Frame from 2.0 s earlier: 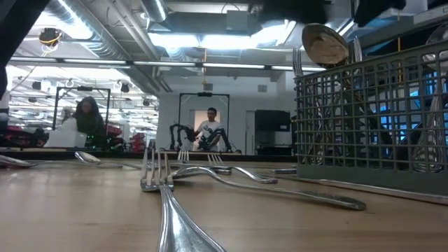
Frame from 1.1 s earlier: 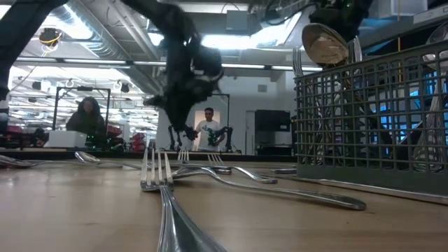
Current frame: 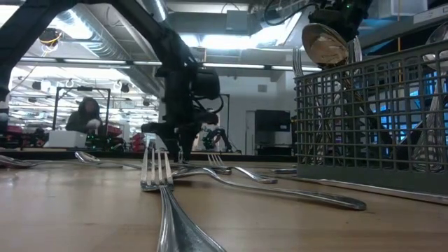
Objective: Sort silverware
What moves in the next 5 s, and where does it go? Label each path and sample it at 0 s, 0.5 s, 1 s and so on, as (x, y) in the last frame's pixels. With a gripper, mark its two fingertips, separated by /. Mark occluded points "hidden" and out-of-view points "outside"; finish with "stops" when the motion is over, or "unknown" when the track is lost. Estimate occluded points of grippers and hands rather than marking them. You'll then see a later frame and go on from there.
silver fork: (183, 160) (184, 160) (185, 160) hidden hidden (339, 41) (357, 92) stops
robot's left gripper: (177, 161)/(186, 160) (182, 164)/(183, 164) (217, 134)/(218, 134) (290, 3)/(290, 3) outside (333, 32)/(336, 28) (325, 14)/outside outside (293, 23)/(296, 13) (228, 67)/(229, 63) (214, 81)/(215, 78)
robot's right gripper: (321, 69)/(324, 72) (321, 69)/(324, 72) (321, 69)/(325, 72) (321, 69)/(325, 72) (321, 69)/(325, 72) (321, 69)/(325, 72) (323, 68)/(326, 72) (322, 61)/(324, 67) (320, 71)/(321, 76) (317, 113)/(320, 114) (314, 136)/(317, 136)

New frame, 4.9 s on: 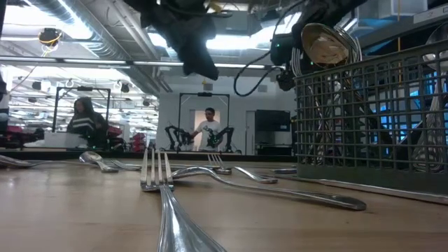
silver knife: (301, 166) (301, 166) (301, 166) (300, 165) (300, 164) (292, 158) (277, 141) (274, 89) (282, 20) hidden hidden
robot's left gripper: (216, 79)/(217, 76) (209, 84)/(211, 81) (211, 83)/(212, 80) (211, 83)/(212, 80) (210, 83)/(212, 80) (210, 83)/(212, 80) (208, 82)/(210, 79) (182, 68)/(184, 65) (164, 74)/(166, 70) (191, 49)/(192, 42) (196, 20)/(198, 10)
robot's right gripper: (310, 126)/(312, 127) (324, 164)/(327, 164) (327, 173)/(329, 172) (322, 172)/(323, 172) (307, 165)/(308, 165) (289, 158)/(291, 159) (268, 140)/(269, 141) (245, 95)/(246, 97) (263, 6)/(263, 9) outside outside

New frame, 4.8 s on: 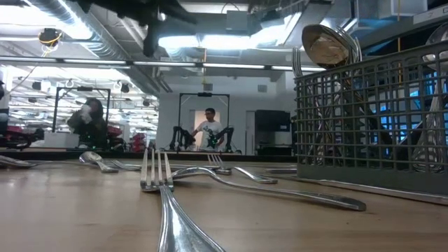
silver fork: (357, 92) (357, 92) (357, 92) (355, 93) (354, 94) (344, 95) (334, 96) (328, 97) stops
silver knife: hidden hidden hidden hidden (417, 59) (417, 94) (417, 109) stops
robot's left gripper: (197, 31)/(199, 23) (196, 19)/(199, 8) (211, 39)/(216, 28) (219, 30)/(223, 18) (219, 29)/(223, 18) (219, 29)/(223, 18) (219, 29)/(223, 17) (220, 36)/(224, 26) (191, 43)/(193, 36) (160, 74)/(161, 69) (158, 108)/(158, 104)
robot's right gripper: outside outside outside outside outside outside outside outside outside outside (277, 24)/(282, 32)

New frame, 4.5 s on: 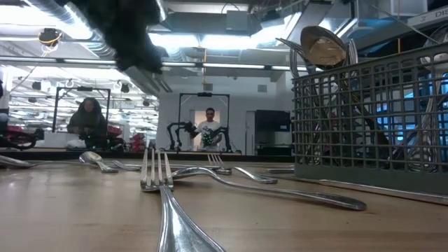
silver fork: (146, 167) (146, 167) (146, 167) (145, 166) (150, 139) (175, 31) hidden (282, 6) (307, 15) (315, 49) (323, 81)
robot's left gripper: (160, 74)/(161, 69) (158, 108)/(158, 104) (160, 158)/(159, 158) (159, 170)/(158, 172) (160, 161)/(160, 161) (182, 43)/(182, 43) outside outside outside (297, 29)/(298, 29) (297, 30)/(298, 29)
robot's right gripper: outside (277, 24)/(282, 32) (279, 28)/(283, 35) (279, 28)/(283, 35) (278, 26)/(282, 34) (279, 26)/(283, 34) (280, 28)/(284, 35) (283, 30)/(284, 36) (286, 35)/(287, 39) stops

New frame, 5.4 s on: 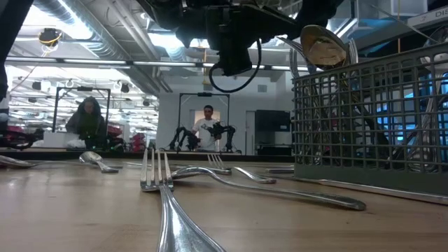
silver fork: (172, 208) (172, 208) (172, 208) (172, 208) (172, 208) (172, 208) (172, 208) (172, 208) (179, 209) (173, 207) (150, 163)
robot's left gripper: (295, 27)/(301, 26) (291, 2)/outside (243, 39)/(247, 26) (150, 47)/(162, 36) (209, 71)/(231, 52) (162, 104)/(192, 90) (152, 167)/(186, 154) (157, 174)/(189, 163) (154, 207)/(191, 195) (153, 210)/(158, 209) (189, 141)/(190, 140)
robot's right gripper: (288, 37)/(289, 40) (291, 39)/(291, 43) (291, 39)/(292, 43) (290, 41)/(292, 45) (293, 43)/(295, 47) stops

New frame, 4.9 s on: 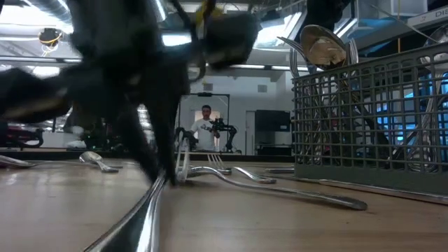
silver fork: (152, 200) (143, 17) (261, 13) (316, 17) (334, 79) (339, 95) stops
robot's left gripper: (177, 172)/(179, 172) (252, 29)/(252, 29) outside outside (308, 21)/(318, 12) outside (173, 29)/(174, 21) (172, 79)/(175, 73) (152, 112)/(158, 107) (98, 122)/(109, 121) (93, 139)/(108, 140)
robot's right gripper: (295, 44)/(297, 48) (304, 44)/(305, 47) (316, 25)/(316, 29) (329, 33)/(329, 36) (328, 32)/(327, 36) (321, 45)/(320, 51) (257, 57)/(260, 64) (246, 64)/(251, 71) (239, 48)/(243, 57) (239, 49)/(243, 57) (252, 30)/(254, 37)

